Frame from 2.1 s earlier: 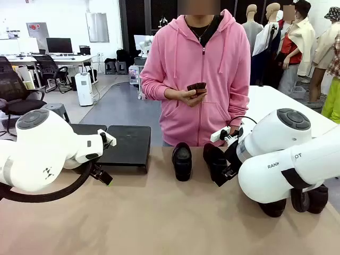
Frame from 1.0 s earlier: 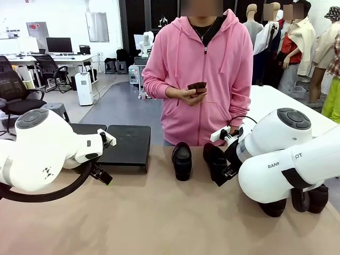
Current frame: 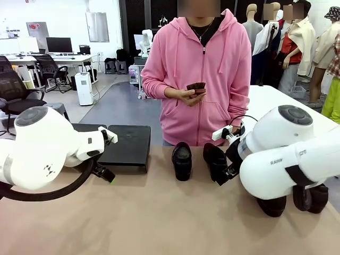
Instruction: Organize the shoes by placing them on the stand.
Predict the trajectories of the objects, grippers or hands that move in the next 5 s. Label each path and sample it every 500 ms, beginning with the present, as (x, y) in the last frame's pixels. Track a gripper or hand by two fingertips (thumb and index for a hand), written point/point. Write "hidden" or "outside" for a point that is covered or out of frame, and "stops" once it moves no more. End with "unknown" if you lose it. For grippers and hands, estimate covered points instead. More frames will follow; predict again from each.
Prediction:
black leather shoe: (182, 161) (182, 161) (182, 161) (182, 161) (182, 161) (181, 145) (183, 120) (183, 121) (186, 118) (191, 119) (193, 120)
wooden shoe brush: (196, 89) (195, 89) (194, 89) (191, 89) (186, 90) (179, 90) (171, 87) (170, 88) (174, 94) (187, 100) (192, 101)
hand on the left: (194, 91)/(206, 94) (194, 91)/(205, 94) (192, 91)/(203, 94) (189, 92)/(200, 94) (183, 93)/(194, 95) (175, 92)/(187, 94) (167, 90)/(178, 91) (165, 90)/(177, 92) (175, 89)/(177, 95) (193, 96)/(190, 102) (198, 96)/(194, 102)
hand on the right: outside outside outside outside (185, 153)/(192, 169) (185, 137)/(190, 156) (189, 109)/(192, 129) (189, 109)/(192, 129) (193, 107)/(196, 127) (199, 108)/(203, 129) (201, 109)/(205, 129)
robot's left gripper: (113, 181)/(96, 170) (112, 150)/(92, 146) (10, 105)/outside (29, 113)/(10, 121) (28, 110)/(9, 118) stops
robot's right gripper: (237, 171)/(219, 183) (272, 149)/(250, 151) outside outside outside outside/(326, 141) (322, 154)/(296, 146) (317, 183)/(293, 175) (296, 198)/(272, 193) (291, 197)/(267, 191) (290, 192)/(267, 183)

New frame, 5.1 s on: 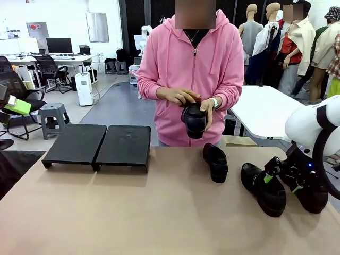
black leather shoe: (264, 189) (264, 189) (265, 188) (270, 181) (297, 150) (291, 146) (265, 143) (259, 143) (263, 148) (172, 155) (142, 161)
black leather shoe: (194, 120) (193, 119) (193, 119) (192, 118) (190, 117) (186, 123) (184, 147) (184, 161) stops
wooden shoe brush: (193, 101) (187, 98) (181, 94) (175, 90) (172, 85) (172, 85) (175, 86) (178, 87) (181, 88) (179, 89) (177, 91)
hand on the left: (199, 96)/(195, 102) (190, 92)/(189, 98) (181, 89)/(183, 94) (174, 86)/(178, 91) (171, 80)/(176, 87) (170, 80)/(176, 87) (172, 81)/(178, 89) (175, 83)/(182, 91) (178, 84)/(185, 92) (178, 84)/(182, 92) (176, 85)/(181, 94)
hand on the right: (202, 109)/(206, 130) (201, 109)/(206, 128) (201, 108)/(206, 127) (200, 107)/(205, 126) (197, 106)/(201, 125) (193, 112)/(197, 130) (191, 138)/(196, 151) (192, 144)/(195, 154) (194, 129)/(193, 138) (204, 138)/(208, 146) (211, 140)/(216, 148)
robot's right gripper: (290, 190)/(267, 181) (285, 192)/(269, 186) (278, 192)/(274, 191) (282, 184)/(281, 183) (314, 147)/(313, 147) (318, 150)/(317, 149) (257, 140)/(256, 140) outside (295, 153)/(294, 153) (168, 155)/(167, 155) (151, 164)/(150, 164)

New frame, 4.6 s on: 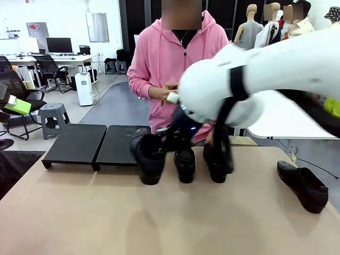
black leather shoe: (149, 156) (140, 162) (134, 181) (129, 199) (126, 205) stops
black leather shoe: (216, 163) (216, 163) (216, 163) (216, 163) (217, 161) (219, 149) (217, 126) (212, 113) (207, 108) stops
wooden shoe brush: (178, 89) (177, 91) (183, 89) (189, 88) (193, 88) (193, 88) (189, 87) (185, 86) (180, 86) (181, 86) (184, 87)
hand on the left: (178, 83)/(181, 92) (175, 86)/(181, 94) (182, 84)/(188, 93) (188, 83)/(194, 91) (192, 83)/(198, 92) (192, 83)/(197, 92) (188, 83)/(194, 90) (183, 82)/(190, 89) (178, 82)/(186, 88) (179, 82)/(186, 89) (181, 83)/(190, 90)
hand on the right: (207, 141)/(211, 149) (212, 140)/(217, 148) (213, 140)/(220, 149) (215, 141)/(224, 151) (219, 151)/(228, 164) (224, 141)/(232, 158) (223, 116)/(230, 134) (218, 103)/(225, 121) (213, 98)/(220, 118) stops
robot's right gripper: (157, 160)/(156, 159) (152, 162)/(151, 162) (136, 192)/(135, 192) (138, 205)/(137, 205) (137, 208)/(126, 204) (150, 202)/(124, 195) (162, 188)/(133, 185) (150, 185)/(121, 187) (243, 178)/(218, 159) (333, 147)/(328, 119) outside/(336, 132)

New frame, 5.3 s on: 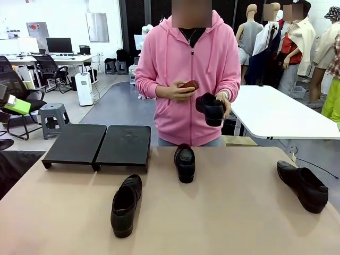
black leather shoe: (126, 206) (126, 206) (126, 206) (126, 206) (126, 206) (126, 206) (126, 206) (126, 206) (126, 206) (112, 202) (97, 199)
black leather shoe: (211, 109) (224, 108) (229, 107) (227, 109) (220, 112) (221, 110) (221, 109) (221, 105) (222, 105) stops
wooden shoe brush: (189, 87) (209, 89) (220, 90) (211, 91) (208, 91) (209, 90) (209, 89) (209, 88) (210, 87) stops
hand on the left: (185, 82)/(194, 89) (214, 84)/(215, 91) (228, 85)/(227, 90) (218, 85)/(213, 90) (211, 83)/(210, 90) (212, 81)/(210, 89) (212, 80)/(211, 88) (210, 78)/(210, 86) (212, 77)/(212, 85) stops
hand on the right: (218, 99)/(224, 118) (232, 98)/(238, 118) (238, 97)/(244, 118) (237, 101)/(243, 122) (230, 103)/(235, 124) (231, 101)/(236, 123) (231, 98)/(236, 121) (230, 95)/(236, 117) (231, 94)/(236, 116) stops
robot's left gripper: (27, 109)/(8, 117) (27, 109)/(8, 117) (27, 109)/(8, 117) (114, 166)/(89, 166) (138, 168)/(112, 168) (143, 181)/(116, 185) (151, 201)/(125, 205) (148, 205)/(127, 207) (141, 209)/(134, 210) (133, 210)/(132, 210) (108, 196)/(107, 196)

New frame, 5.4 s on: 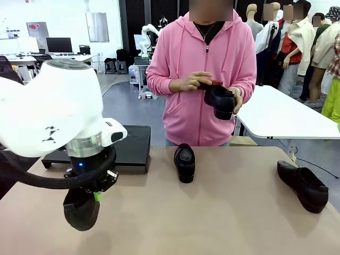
black leather shoe: (86, 196) (81, 167) (83, 147) (94, 139) (106, 131) (108, 137) stops
robot's left gripper: (97, 198)/(95, 197) (96, 192)/(95, 192) (84, 138)/(83, 138) (109, 134)/(108, 133) (112, 132)/(111, 132) (113, 138)/(110, 138) (129, 126)/(115, 124) (132, 128)/(112, 128) (118, 131)/(97, 134) (118, 131)/(97, 134) (111, 135)/(90, 140)

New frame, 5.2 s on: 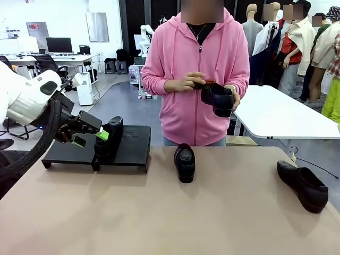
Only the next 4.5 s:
black leather shoe: (218, 99) (219, 99) (218, 99) (217, 100) (216, 101) (215, 101) (214, 102) (214, 105) (216, 104) (217, 101)
robot's left gripper: (107, 138)/(86, 144) (89, 151)/(82, 174) (86, 155)/(77, 180) (88, 183)/(68, 205) (87, 170)/(72, 193) stops
robot's right gripper: outside/(337, 130) outside/(338, 130) outside/(338, 130) outside/(338, 130) outside/(338, 130) (317, 168)/(294, 156) (314, 170)/(288, 161) (311, 172)/(288, 166) (305, 180)/(282, 173) (298, 186)/(280, 181)

